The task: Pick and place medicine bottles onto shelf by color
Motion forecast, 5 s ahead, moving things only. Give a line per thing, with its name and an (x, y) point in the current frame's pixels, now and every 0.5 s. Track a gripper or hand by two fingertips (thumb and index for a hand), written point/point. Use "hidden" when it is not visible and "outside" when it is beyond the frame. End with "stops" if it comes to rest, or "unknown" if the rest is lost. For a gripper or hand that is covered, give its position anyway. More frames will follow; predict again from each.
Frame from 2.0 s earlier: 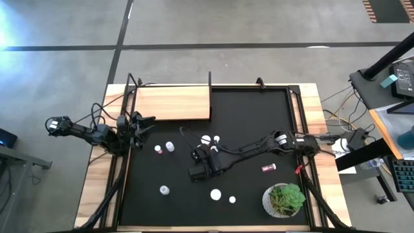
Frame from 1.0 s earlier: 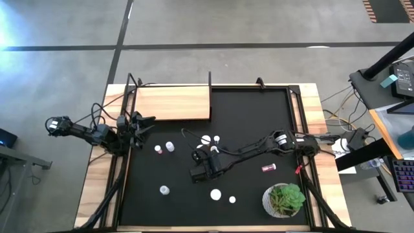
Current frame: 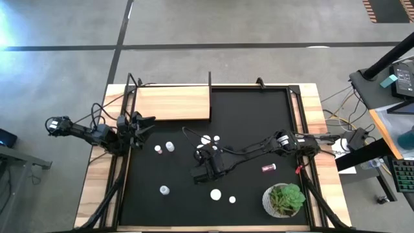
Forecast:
right gripper: (206, 157)/(209, 168) (211, 152)/(214, 165) (231, 145)/(231, 156) (244, 143)/(241, 150) (253, 138)/(250, 142) (258, 134)/(253, 141) (257, 134)/(255, 146) (258, 132)/(259, 147) (265, 127)/(266, 143) stops

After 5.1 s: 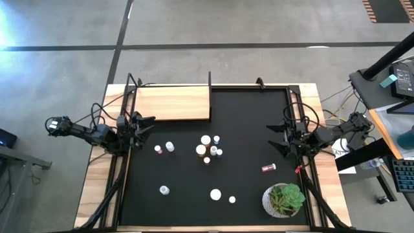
white medicine bottle: (169, 146) (169, 146) (169, 146) (169, 146) (169, 146) (169, 146) (169, 146) (169, 146) (169, 146) (169, 143) (167, 126)
left gripper: (156, 117)/(155, 126) (156, 116)/(155, 124) (160, 115)/(160, 124) (161, 115)/(164, 121) (167, 122)/(161, 125) (172, 129)/(158, 131) (174, 137)/(160, 139) (175, 142)/(161, 144) (175, 145)/(163, 147) (173, 142)/(165, 144) (171, 125)/(164, 127)

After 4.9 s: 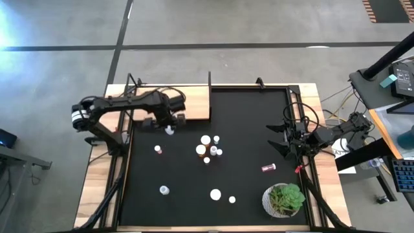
white medicine bottle: (169, 129) (161, 113) (157, 106) (153, 99) (153, 97) (152, 96) (152, 94) stops
left gripper: (173, 129)/(165, 130) (165, 111)/(158, 116) (161, 104)/(156, 109) (157, 96)/(153, 102) (156, 95)/(152, 100) (155, 94)/(152, 99) (155, 92)/(152, 98) (154, 91)/(151, 97) (154, 90)/(150, 96) (155, 87)/(151, 96) (158, 86)/(154, 97)
gloved human hand: outside outside outside (142, 223)/(145, 216) (141, 219)/(143, 211) (139, 215)/(140, 207) (138, 211)/(138, 203) (136, 210)/(137, 202) (135, 209)/(137, 200) (137, 207)/(138, 199) (138, 206)/(140, 199)

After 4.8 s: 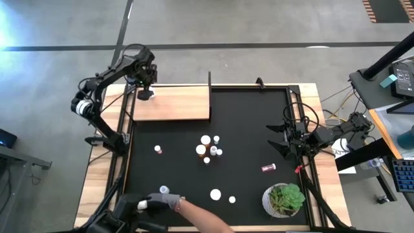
small pink-labelled bottle: (158, 150) (158, 150) (158, 150) (158, 150) (158, 150) (158, 150) (158, 150) (158, 150) (158, 150) (160, 148) (163, 125)
left gripper: (156, 85)/(152, 96) (162, 87)/(157, 98) (168, 88)/(161, 100) (174, 93)/(165, 104) (172, 116)/(159, 123) (166, 138)/(152, 142) (164, 146)/(151, 151) (163, 148)/(153, 154) (161, 148)/(156, 152) (162, 146)/(157, 150) (167, 124)/(160, 127)

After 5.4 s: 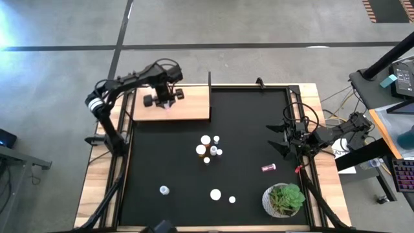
small pink-labelled bottle: (166, 106) (167, 98) (165, 94) (164, 93) (164, 93) (164, 93) hidden hidden (164, 93) stops
left gripper: (170, 106)/(164, 108) (170, 96)/(164, 99) (168, 93)/(162, 95) (168, 91)/(161, 93) (168, 88)/(160, 92) (169, 84)/(158, 90) (172, 96)/(159, 103) (176, 120)/(160, 125) (176, 144)/(160, 148) (177, 155)/(161, 160) (175, 170)/(159, 178)

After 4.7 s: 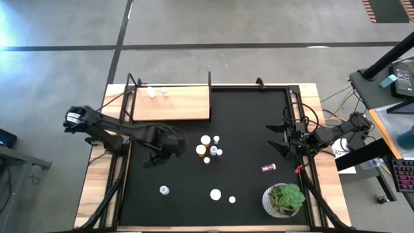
white medicine bottle: (164, 190) (164, 190) (164, 190) hidden hidden hidden (160, 127) (154, 112) (153, 108) (151, 105) (149, 103)
left gripper: (177, 158)/(162, 165) (173, 179)/(158, 186) (171, 186)/(158, 193) (169, 189)/(159, 195) (167, 183)/(161, 188) (167, 154)/(160, 158) (164, 125)/(157, 129) (158, 110)/(151, 114) (157, 106)/(150, 111) (155, 102)/(149, 108) (153, 99)/(148, 106)

